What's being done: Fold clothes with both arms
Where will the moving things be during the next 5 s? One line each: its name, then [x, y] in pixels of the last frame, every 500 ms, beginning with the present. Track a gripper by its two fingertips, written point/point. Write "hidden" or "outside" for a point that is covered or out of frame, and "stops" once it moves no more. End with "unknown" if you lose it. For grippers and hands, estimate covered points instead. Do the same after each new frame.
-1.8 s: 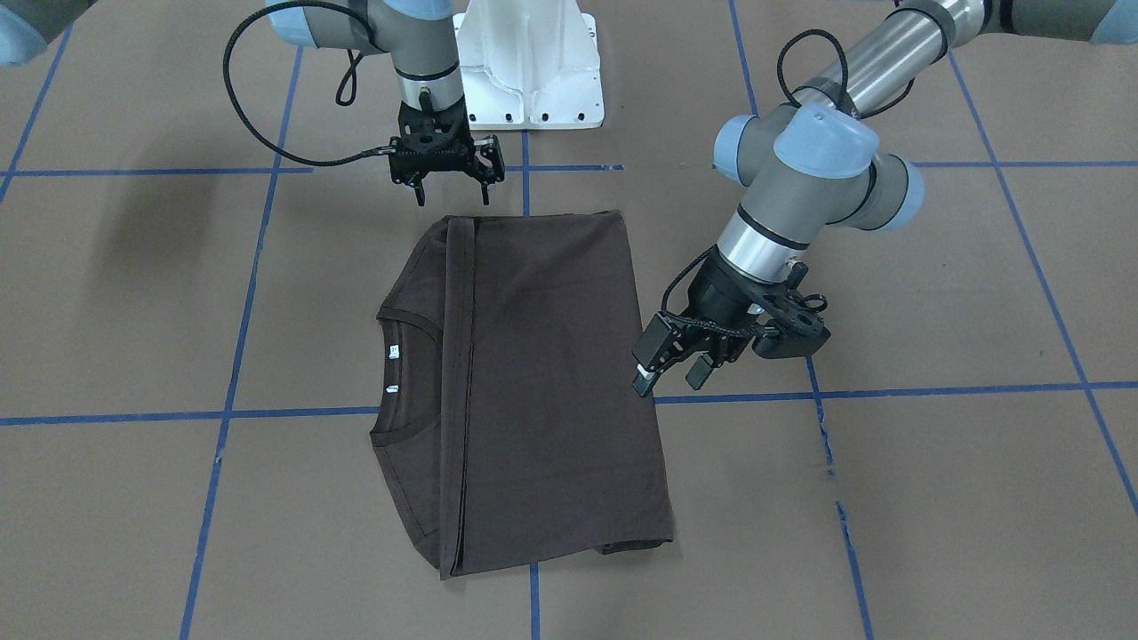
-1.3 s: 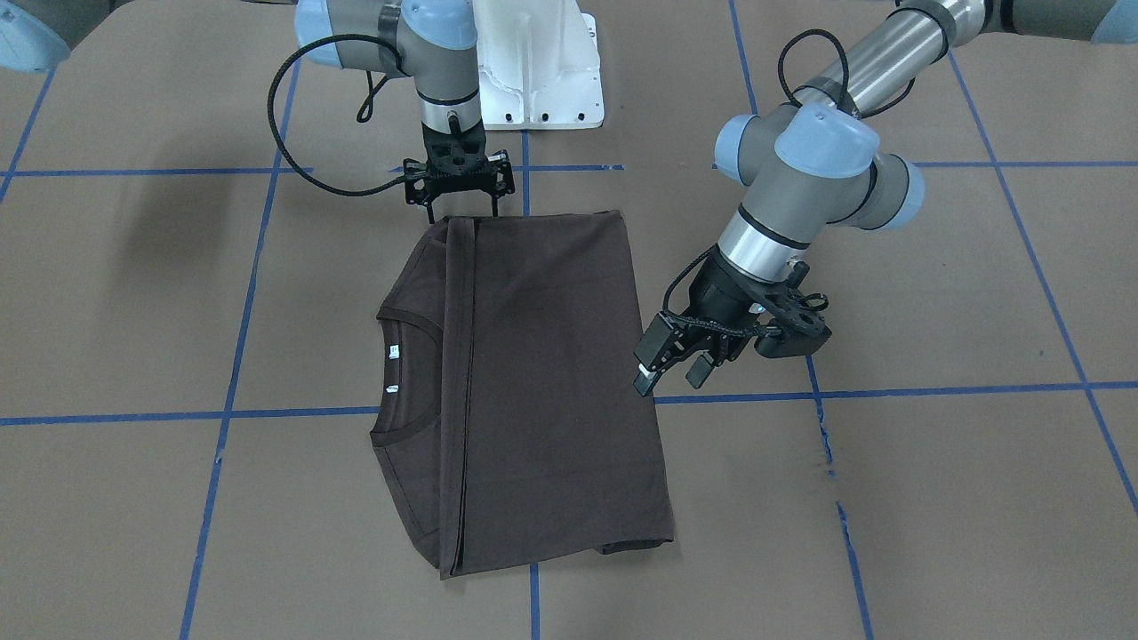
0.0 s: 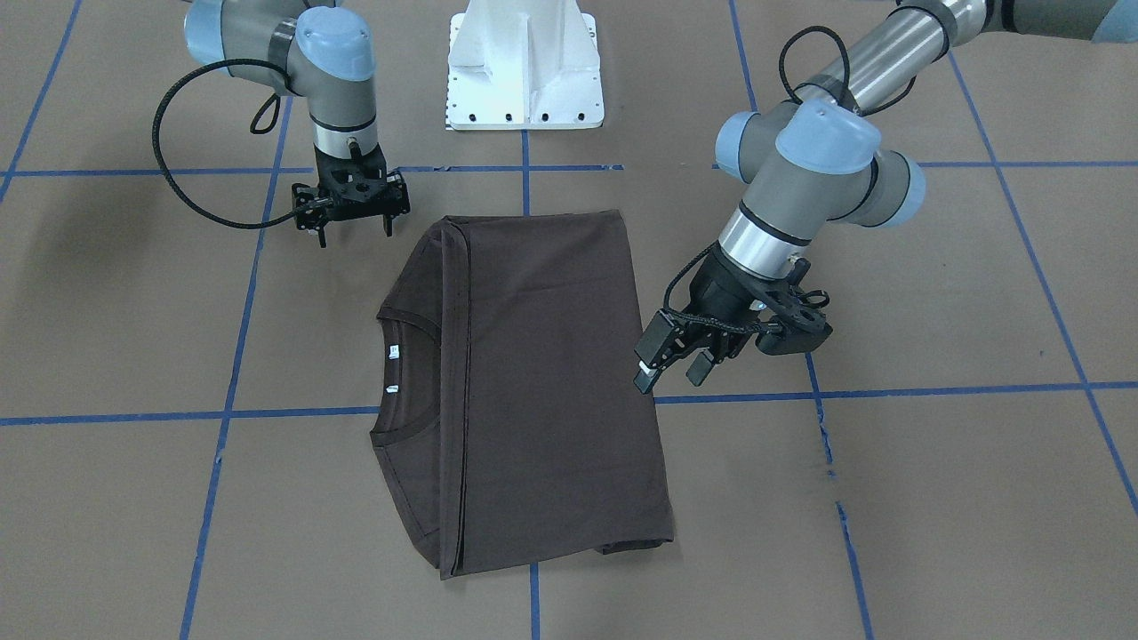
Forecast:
robot's right gripper: [385, 234]/[325, 245] [441, 244]/[381, 257] [470, 245]/[413, 258] [471, 240]/[415, 252] [446, 248]/[389, 258] [376, 245]/[317, 256] [392, 235]/[330, 242] [444, 230]/[394, 215] [454, 247]/[419, 229] [448, 255]/[418, 238] [446, 255]/[420, 241]

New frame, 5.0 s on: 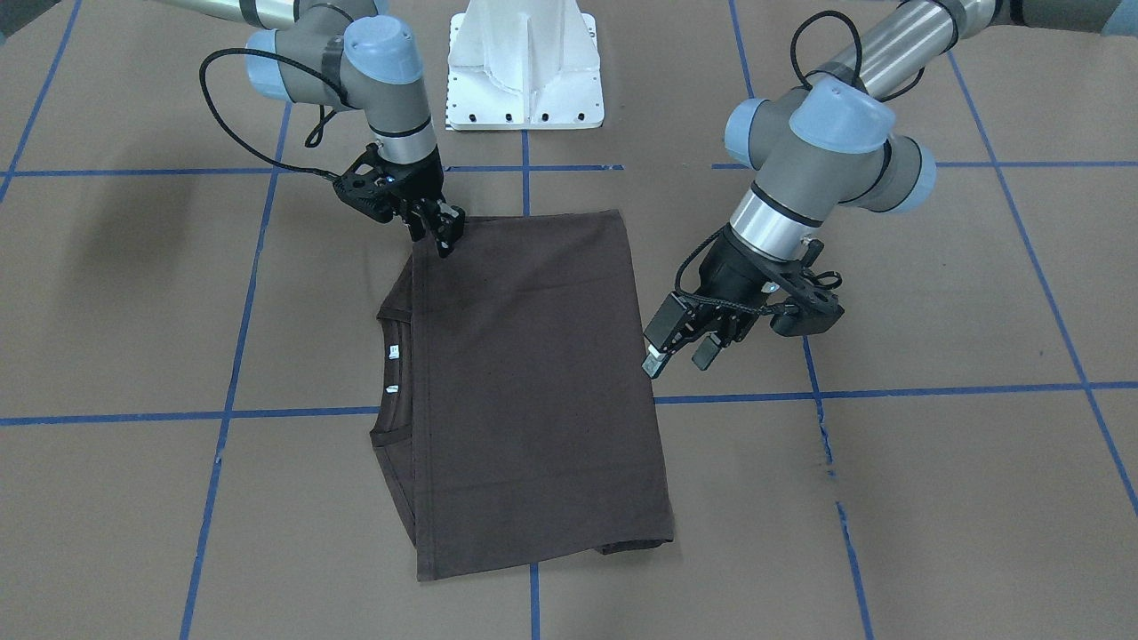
dark brown T-shirt: [523, 391] [523, 391] [523, 390] [522, 389] [521, 388] [521, 388] [521, 388] [521, 387] [519, 354] [517, 320] [515, 296]
robot's left gripper: [696, 367]/[650, 372] [697, 366]/[651, 371] [690, 349]/[646, 355] [649, 250]/[613, 252] [636, 216]/[603, 223] [632, 216]/[602, 223] [626, 216]/[601, 223] [622, 215]/[603, 220] [609, 216]/[608, 217] [608, 187]/[607, 187] [600, 113]/[599, 113]
robot's right gripper: [446, 255]/[421, 241] [437, 249]/[435, 248] [445, 243]/[443, 241] [442, 235]/[440, 234] [439, 233]/[436, 232] [439, 232]/[437, 231] [439, 232]/[436, 230] [439, 232]/[437, 231] [439, 231]/[437, 230] [436, 209]/[434, 208] [417, 161]/[415, 160]

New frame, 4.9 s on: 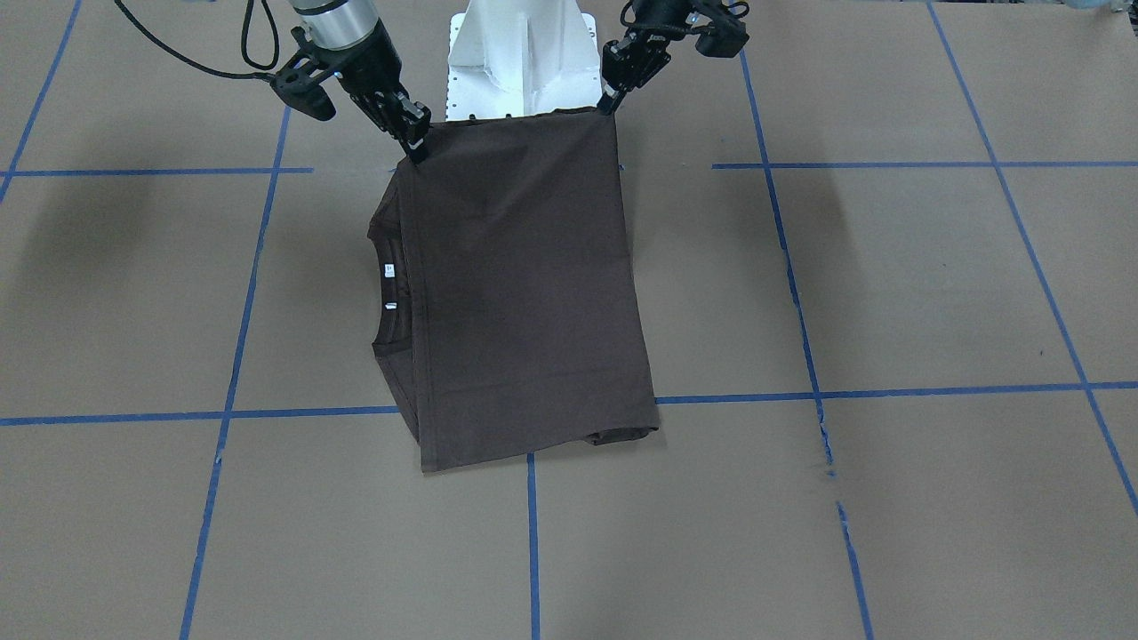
dark brown T-shirt: [516, 293] [514, 308] [519, 336] [524, 367] [533, 387] stops
robot's left gripper: [604, 121]/[604, 121] [598, 155]/[597, 155] [638, 236]/[637, 236] [647, 330]/[646, 330] [714, 431]/[690, 435] [718, 386]/[657, 390] [622, 325]/[607, 326] [629, 315]/[629, 315] [641, 312]/[640, 312] [656, 307]/[656, 308] [724, 300]/[724, 300]
robot's right gripper: [420, 161]/[418, 160] [413, 220]/[411, 218] [420, 288]/[418, 287] [438, 370]/[436, 368] [453, 482]/[431, 465] [421, 467]/[372, 431] [384, 440]/[339, 406] [382, 430]/[336, 398] [384, 427]/[338, 396] [381, 423]/[335, 392] [285, 392]/[237, 369]

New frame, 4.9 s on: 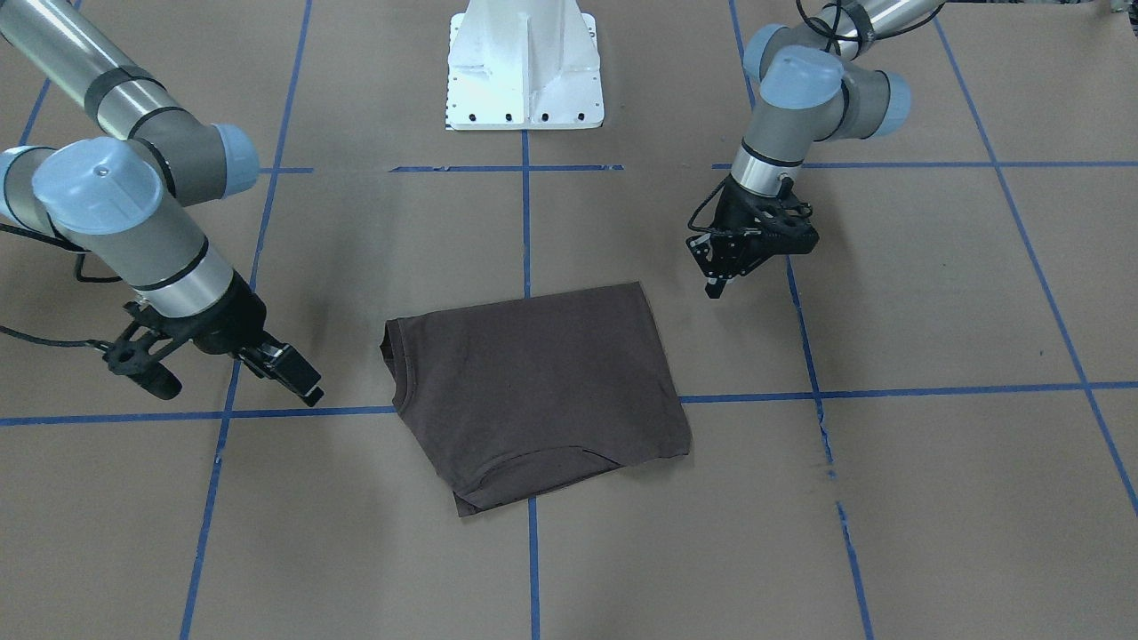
robot's left gripper: [702, 296]/[702, 296] [827, 312]/[827, 312] [1007, 310]/[1004, 310] [1124, 248]/[1073, 237] outside/[1078, 217] outside/[1122, 217] outside/[1136, 224] outside outside stops
robot's right gripper: [316, 400]/[269, 375] [127, 370]/[69, 357] outside outside outside outside outside outside outside outside outside

